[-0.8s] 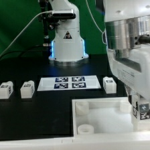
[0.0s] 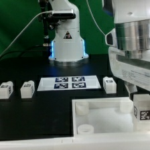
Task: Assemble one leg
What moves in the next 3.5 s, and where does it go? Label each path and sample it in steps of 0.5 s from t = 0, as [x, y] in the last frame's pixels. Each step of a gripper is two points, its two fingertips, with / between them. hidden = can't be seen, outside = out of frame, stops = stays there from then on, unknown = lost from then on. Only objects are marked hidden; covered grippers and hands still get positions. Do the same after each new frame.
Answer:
white table leg with tags: [142, 113] [142, 113] [143, 113] [139, 112] [131, 112] [130, 111] [131, 111] [131, 111]
white square tabletop: [110, 119] [110, 119] [110, 119] [108, 119] [104, 118] stops
gripper: [137, 101]/outside [130, 104]/outside [126, 107]/outside [134, 106]/[149, 107] [124, 104]/[139, 108] [116, 102]/[143, 110] [119, 93]/outside [121, 90]/outside

